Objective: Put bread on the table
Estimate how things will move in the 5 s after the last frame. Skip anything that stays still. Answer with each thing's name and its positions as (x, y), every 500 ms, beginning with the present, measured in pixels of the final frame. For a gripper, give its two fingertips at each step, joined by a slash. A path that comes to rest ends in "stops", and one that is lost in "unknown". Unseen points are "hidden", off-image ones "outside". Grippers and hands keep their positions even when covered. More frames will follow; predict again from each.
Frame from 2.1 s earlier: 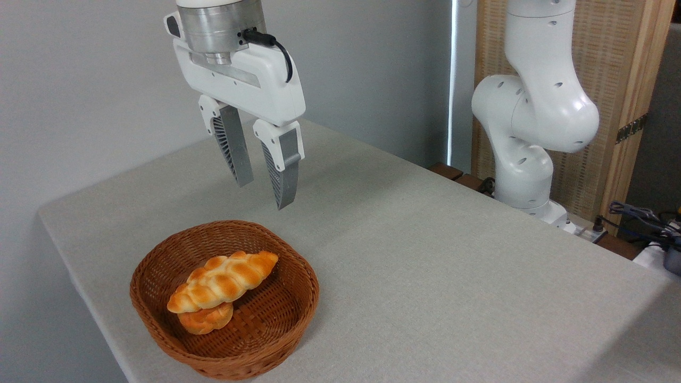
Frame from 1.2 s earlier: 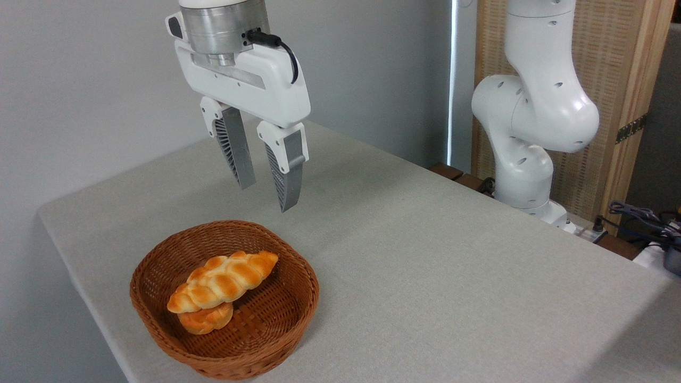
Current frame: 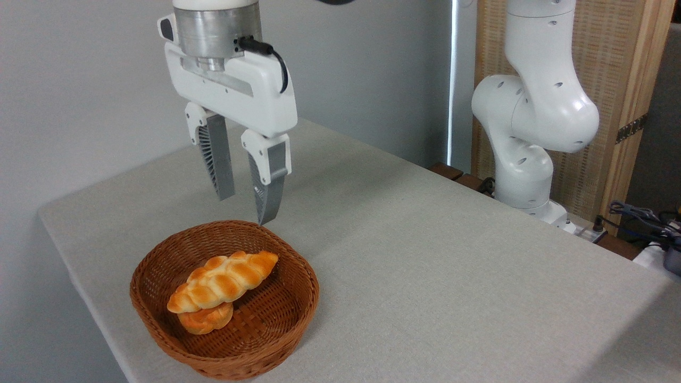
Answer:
gripper: (227, 197)/(266, 222) (223, 219)/(261, 246) (217, 236)/(252, 265) (223, 240)/(252, 272) (220, 248)/(248, 280) (217, 253)/(242, 286) (218, 261)/(241, 294) (218, 266)/(240, 299) (219, 268)/(240, 300) (220, 269)/(238, 296) (218, 266)/(235, 288)

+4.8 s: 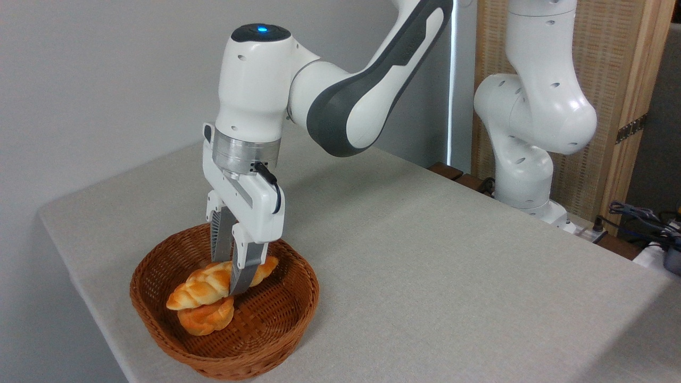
long braided bread loaf: (220, 282) (212, 268) (251, 222) (316, 197) (336, 207) (340, 210) (345, 213) (355, 230) (360, 239) stops
gripper: (220, 270)/(237, 294) (212, 256)/(230, 276) (249, 208)/(268, 227) (311, 185)/(329, 201) (333, 196)/(349, 211) (335, 199)/(354, 218) (338, 203)/(359, 224) (332, 195)/(356, 222) (305, 176)/(335, 207) (272, 163)/(308, 191) (260, 164)/(298, 188)

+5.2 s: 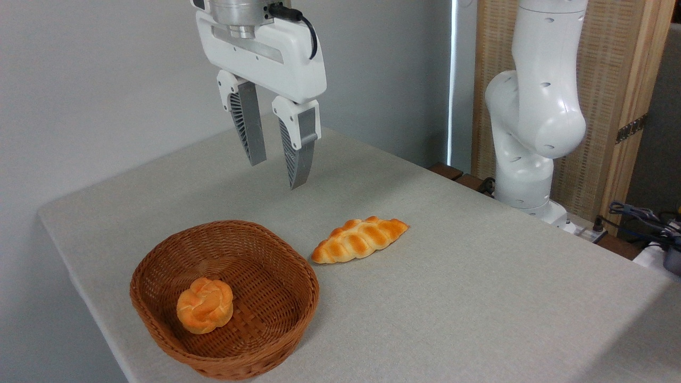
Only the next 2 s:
gripper: (257, 163)/(297, 186) (256, 164)/(296, 187) (256, 169)/(297, 192) (256, 174)/(298, 196) (256, 177)/(299, 199)

